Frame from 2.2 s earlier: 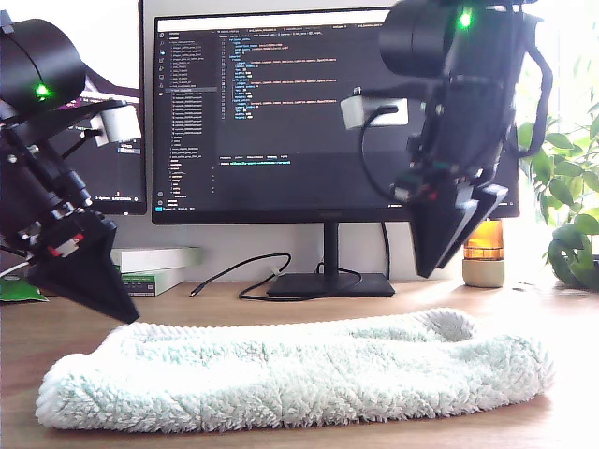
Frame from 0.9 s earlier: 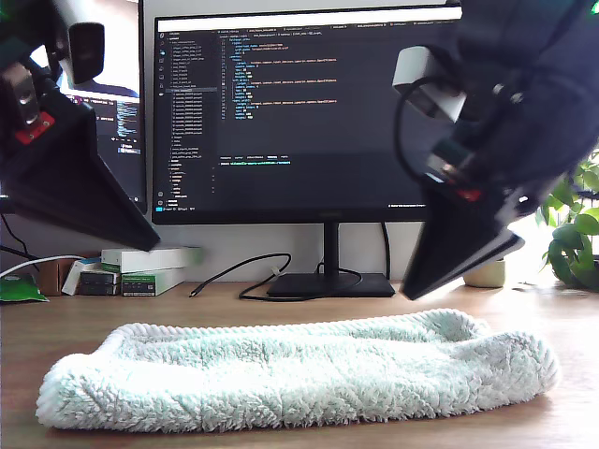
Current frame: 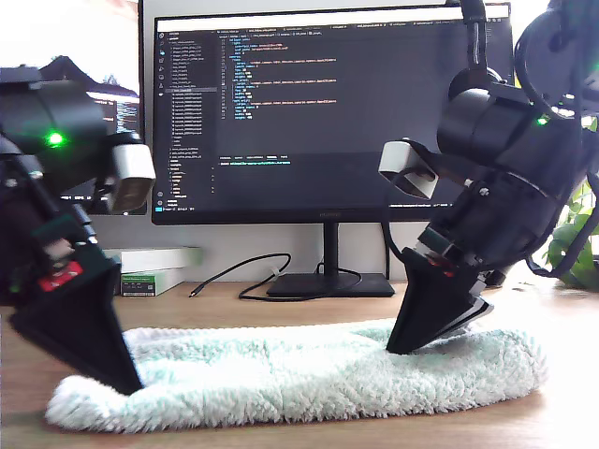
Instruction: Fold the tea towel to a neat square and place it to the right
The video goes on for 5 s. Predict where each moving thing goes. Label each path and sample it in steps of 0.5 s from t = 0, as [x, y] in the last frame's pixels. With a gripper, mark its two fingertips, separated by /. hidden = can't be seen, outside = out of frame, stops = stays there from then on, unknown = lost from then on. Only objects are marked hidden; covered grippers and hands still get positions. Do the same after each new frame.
mint green tea towel: [299, 372] [328, 362] [361, 363] [346, 373] [303, 377] [291, 378] stops
left gripper: [134, 396]/[143, 388] [162, 365]/[169, 359] [209, 335]/[216, 330] [255, 319]/[261, 314] [274, 315]/[279, 310] [265, 308]/[271, 304] [250, 269]/[255, 264] [234, 222]/[240, 217] [231, 166]/[238, 160] [214, 132]/[220, 126] [177, 117]/[187, 107]
right gripper: [390, 351]/[401, 354] [418, 351]/[429, 353] [412, 358]/[423, 359] [376, 375]/[390, 377] [328, 385]/[340, 387] [317, 388]/[329, 391] [313, 362]/[323, 365] [308, 328]/[316, 332] [335, 299]/[343, 302] [349, 230]/[356, 233] [389, 157]/[397, 166]

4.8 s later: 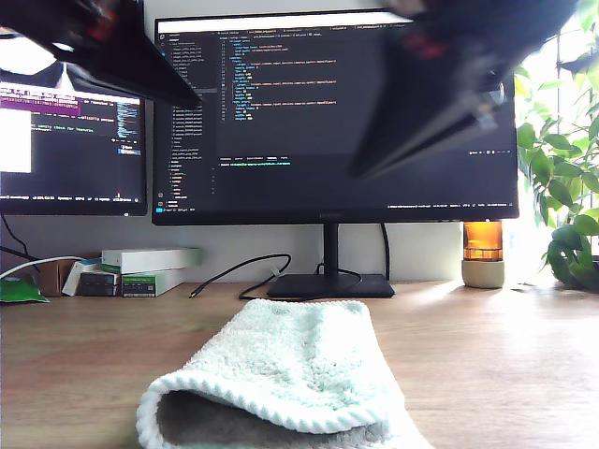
mint green tea towel: [286, 377] [286, 377] [286, 377] [286, 377] [286, 377] [286, 377] [288, 379] [297, 379] [290, 383] [275, 387] [287, 374]
left gripper: [192, 109]/[200, 101] [155, 129]/[167, 116] [133, 170]/[146, 157] [111, 211]/[126, 198] [113, 287]/[143, 257] [122, 371]/[170, 321] [119, 431]/[174, 388] [145, 447]/[189, 410] [142, 447]/[170, 418] [121, 437]/[136, 421] [163, 379]/[177, 354]
right gripper: [352, 172]/[360, 178] [444, 135]/[453, 148] [458, 133]/[468, 147] [473, 132]/[484, 146] [470, 132]/[481, 146] [463, 132]/[474, 147] [461, 132]/[471, 147] [461, 132]/[471, 147] [428, 144]/[441, 165] [384, 181]/[399, 205] [375, 284]/[390, 282]

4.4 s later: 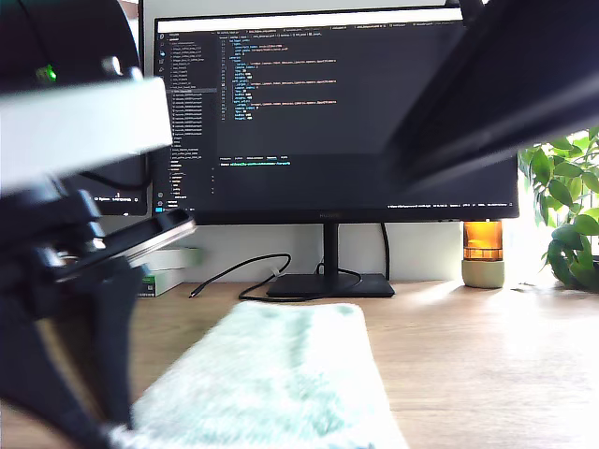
mint green tea towel: [273, 389] [284, 376] [295, 364] [306, 354] [313, 357] [315, 360] [321, 363] [349, 359] [341, 345] [325, 349] [309, 353]
left gripper: [112, 447]/[127, 434] [154, 391]/[168, 367] [197, 332]/[210, 300] [220, 290]/[233, 251] [169, 316]/[187, 274] [123, 339]/[148, 292] [118, 338]/[145, 287] [180, 301]/[194, 261] [212, 278]/[221, 246] [212, 282]/[219, 253] [212, 286]/[217, 260]
right gripper: [386, 161]/[401, 189] [377, 264]/[392, 267] [368, 367]/[383, 345] [364, 443]/[379, 400] [385, 415]/[394, 364] [400, 393]/[405, 335] [410, 379]/[412, 320] [420, 346]/[423, 295] [408, 314]/[413, 270] [387, 310]/[393, 274] [366, 307]/[373, 278]

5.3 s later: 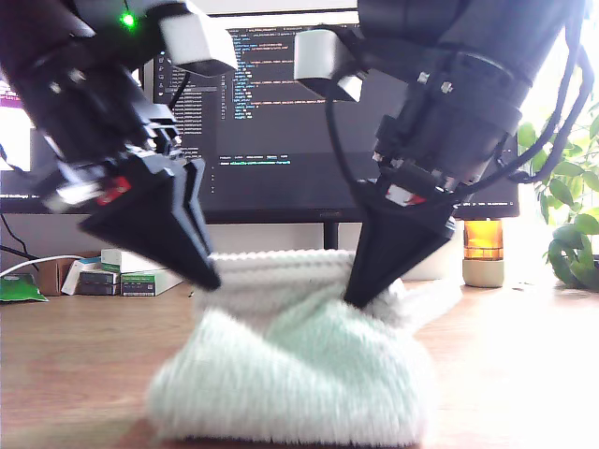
left gripper: [212, 288]/[216, 264] [215, 297]/[219, 273] [217, 305]/[221, 283] [218, 327]/[223, 307] [203, 327]/[211, 307] [202, 324]/[210, 305] [200, 322]/[209, 304] [197, 292]/[203, 283] [198, 227]/[205, 221] [182, 208]/[187, 201] [199, 272]/[206, 264]
right gripper: [353, 305]/[360, 281] [348, 310]/[356, 288] [343, 314]/[351, 295] [346, 340]/[354, 322] [346, 339]/[357, 322] [341, 327]/[351, 315] [335, 308]/[343, 302] [336, 292]/[343, 287] [337, 259]/[343, 254] [331, 231]/[338, 234] [285, 267]/[291, 270]

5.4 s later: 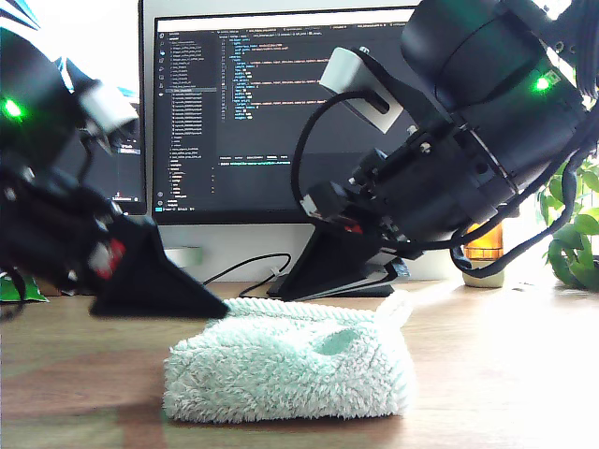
left gripper: [221, 317]/[228, 309] [217, 361]/[223, 353] [213, 362]/[220, 354] [214, 362]/[221, 353] [215, 361]/[221, 353] [215, 361]/[222, 353] [215, 361]/[222, 353] [215, 361]/[222, 353] [203, 315]/[210, 306] [187, 257]/[194, 248] [165, 214]/[173, 203]
right gripper: [279, 296]/[286, 299] [298, 319]/[305, 321] [303, 354]/[313, 356] [275, 350]/[284, 353] [248, 347]/[256, 350] [220, 343]/[227, 346] [223, 339]/[231, 342] [226, 335]/[234, 338] [241, 291]/[249, 294] [259, 238]/[267, 241] [275, 247]/[283, 250]

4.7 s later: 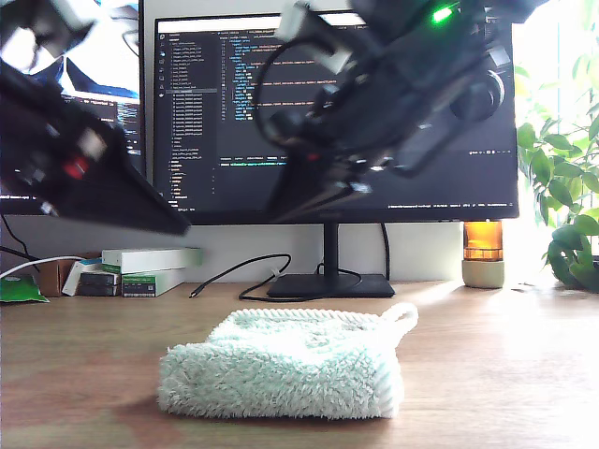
mint green tea towel: [286, 364] [286, 364] [286, 364] [281, 363] [281, 363] [382, 327] [504, 337] [585, 356] [597, 359] stops
left gripper: [181, 234]/[188, 224] [155, 201]/[164, 189] [130, 168]/[139, 154] [103, 181]/[114, 166] [103, 209]/[113, 195] [103, 209]/[113, 195] [103, 209]/[113, 195] [103, 209]/[113, 195] [103, 209]/[113, 195] [118, 161]/[128, 149] [61, 149]/[70, 138]
right gripper: [267, 217]/[274, 220] [281, 267]/[288, 270] [295, 316]/[302, 320] [279, 355]/[287, 360] [280, 355]/[288, 360] [370, 323]/[378, 325] [500, 324]/[511, 326] outside outside [565, 254]/[573, 255] [521, 217]/[529, 220]

